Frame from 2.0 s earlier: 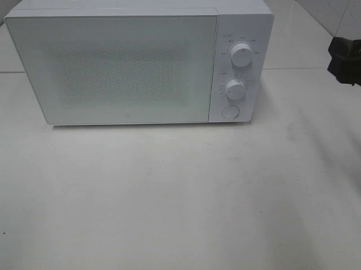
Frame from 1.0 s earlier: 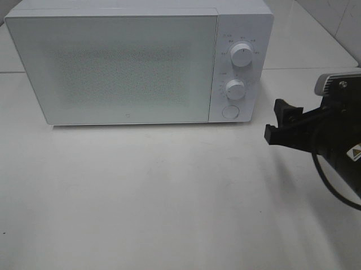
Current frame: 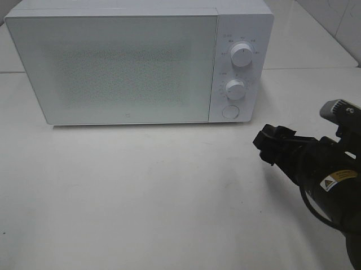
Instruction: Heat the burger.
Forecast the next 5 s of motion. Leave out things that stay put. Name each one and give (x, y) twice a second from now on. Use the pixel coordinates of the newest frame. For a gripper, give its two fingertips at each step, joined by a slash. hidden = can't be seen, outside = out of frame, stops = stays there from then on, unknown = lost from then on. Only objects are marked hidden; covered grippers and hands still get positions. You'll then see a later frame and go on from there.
white microwave door: (119, 69) (119, 69) (119, 69) (119, 69) (119, 69) (119, 69) (119, 69) (119, 69) (119, 69) (119, 69) (106, 89)
right gripper: (265, 135)/(268, 137) (279, 130)/(280, 133) (280, 137)/(280, 141) (274, 132)/(274, 136) (261, 126)/(261, 129) (241, 123)/(241, 126) (230, 118)/(230, 121) (229, 115)/(229, 118) (228, 112)/(228, 115) stops

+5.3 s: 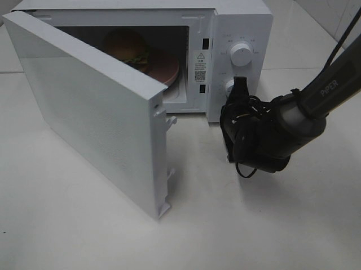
white microwave door: (93, 108) (69, 122) stops
right gripper: (227, 110)/(227, 113) (228, 109)/(228, 112) (227, 111)/(227, 114) (225, 116)/(225, 119) (222, 122)/(224, 125) (226, 128)/(228, 131) (234, 135)/(236, 137) (242, 141)/(244, 143) (249, 143)/(252, 150) (243, 130)/(248, 150) (237, 116)/(244, 150)

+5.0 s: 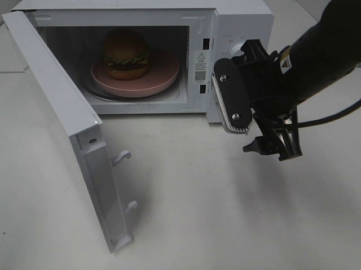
right gripper: (237, 116)/(244, 150) (203, 98)/(209, 132) (178, 85)/(184, 119) (159, 76)/(164, 107) (147, 73)/(150, 103) (140, 75)/(142, 101) (138, 79)/(139, 98) (138, 87)/(139, 95) (138, 89)/(139, 94) (140, 89)/(141, 94) (147, 92)/(148, 97)

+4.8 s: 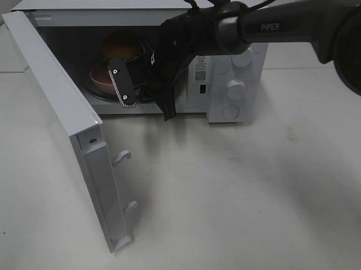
burger: (124, 57) (124, 66) (131, 74) (139, 81) (146, 89) (163, 86) (185, 90) (215, 93) (258, 91) (312, 83) (358, 77)
pink plate: (135, 75) (138, 84) (147, 92) (156, 100) (165, 108) (184, 108) (207, 116) (240, 122) (286, 126) (336, 119) (359, 112)
right gripper: (143, 88)/(144, 93) (153, 97)/(154, 102) (164, 104)/(166, 109) (176, 111)/(177, 116) (187, 118)/(189, 124) (207, 122)/(209, 129) (225, 142)/(229, 150) (261, 153)/(266, 163) (303, 158)/(308, 172) (336, 152)/(341, 168) outside

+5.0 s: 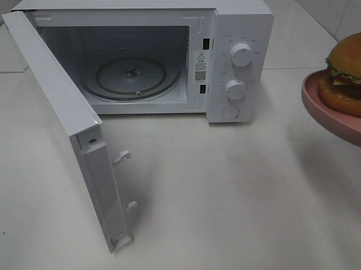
pink plate: (360, 111) (360, 114) hidden hidden hidden hidden (360, 180) stops
right gripper: outside outside outside (360, 160)/(360, 168) (360, 176)/(360, 184) (360, 181)/(360, 188) (354, 179)/(352, 189) (344, 169)/(327, 187) (340, 157)/(326, 179) outside outside

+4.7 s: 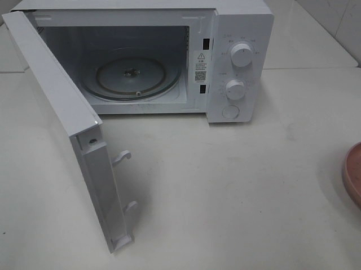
white microwave door: (67, 123) (67, 123) (67, 123) (67, 123) (67, 123) (67, 123) (67, 123) (67, 123) (67, 123) (72, 120) (91, 107)

